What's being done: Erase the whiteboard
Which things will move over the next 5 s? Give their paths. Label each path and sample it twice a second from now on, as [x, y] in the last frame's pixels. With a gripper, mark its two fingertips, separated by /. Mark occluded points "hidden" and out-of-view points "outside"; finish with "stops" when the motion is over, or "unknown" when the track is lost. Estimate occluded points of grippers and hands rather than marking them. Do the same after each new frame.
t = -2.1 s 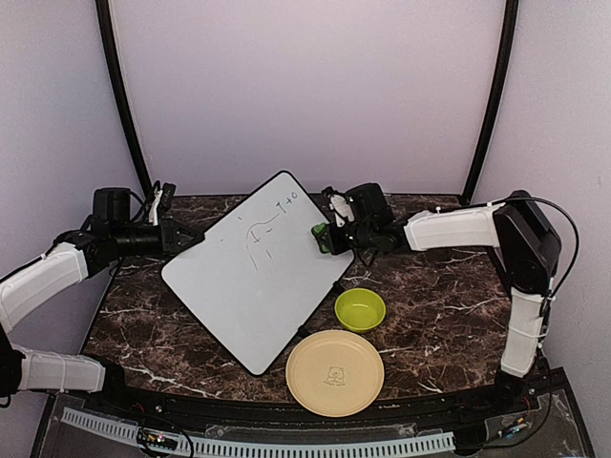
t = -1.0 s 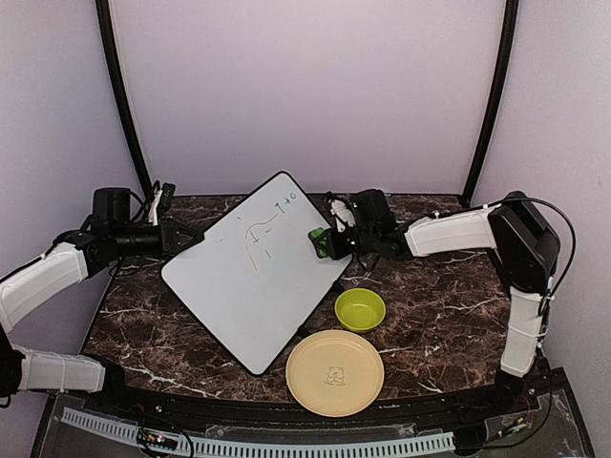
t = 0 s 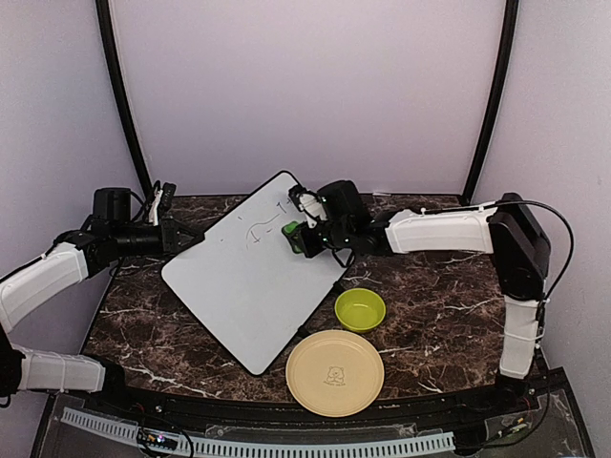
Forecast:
green eraser: [293, 237] [262, 239] [246, 245] [251, 223] [231, 232] [259, 224] [252, 229] [256, 224] [243, 227] [265, 223] [247, 230]
robot's right gripper: [290, 238]/[296, 235] [259, 241]/[265, 238] [245, 246]/[251, 242] [248, 224]/[255, 221] [230, 233]/[237, 229] [256, 226]/[262, 223] [247, 233]/[254, 229] [253, 225]/[259, 221] [240, 228]/[247, 224] [264, 224]/[270, 221] [243, 233]/[249, 228]

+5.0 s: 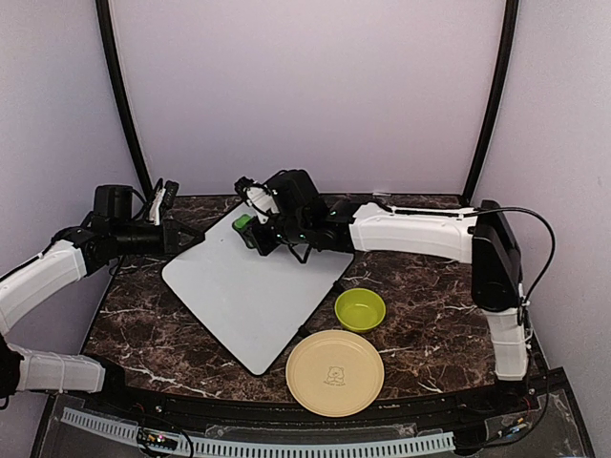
green eraser: [245, 231] [285, 221] [275, 218] [254, 225] [294, 204] [303, 205] [293, 200] [294, 199] [296, 202] [280, 209] [303, 200]
robot's right gripper: [244, 233]/[251, 229] [285, 222]/[290, 219] [266, 221]/[272, 218] [255, 222]/[261, 219] [296, 205]/[301, 202] [301, 206]/[306, 204] [289, 201]/[295, 199] [295, 199]/[301, 197] [295, 202]/[300, 199] [269, 215]/[274, 212] [305, 201]/[310, 199]

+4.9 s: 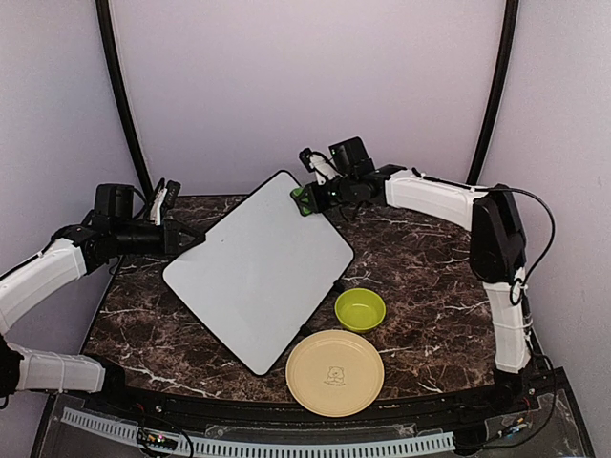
green eraser: [301, 200] [295, 206] [251, 231] [242, 280] [270, 302] [307, 268] [315, 255] [350, 245] [388, 269] [394, 278] [402, 268]
robot's left gripper: [203, 238]/[205, 238] [203, 239]/[205, 238] [203, 239]/[205, 239] [204, 237]/[206, 237] [206, 236]/[207, 236] [206, 235]/[208, 235] [206, 231]/[212, 231] [191, 221]/[212, 216] [162, 212]/[186, 199] [161, 218]/[186, 203] [163, 219]/[188, 205]
robot's right gripper: [298, 202]/[304, 200] [294, 197]/[299, 196] [245, 227]/[251, 223] [230, 287]/[235, 281] [276, 299]/[281, 293] [308, 265]/[314, 261] [314, 257]/[320, 253] [338, 246]/[345, 243] [394, 270]/[400, 269] [391, 284]/[411, 282] [395, 270]/[419, 270]

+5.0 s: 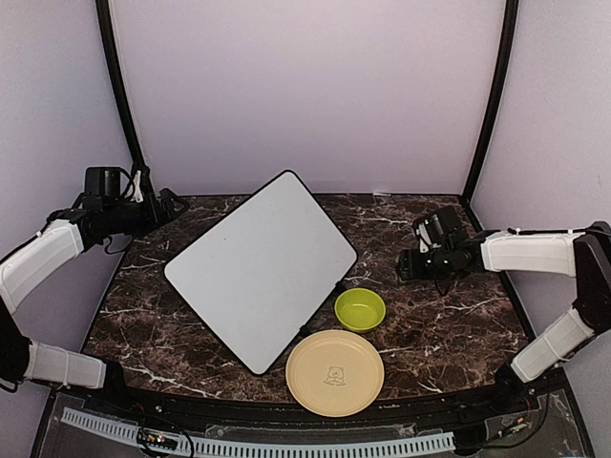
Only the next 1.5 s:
green eraser: [403, 267] [383, 281] stops
robot's left gripper: [163, 219]/[188, 205] [165, 218]/[189, 206] [159, 215]/[185, 202] [145, 252]/[172, 234]
robot's right gripper: [396, 268]/[421, 268] [392, 271]/[419, 268] [400, 225]/[430, 227] [427, 224]/[453, 234]

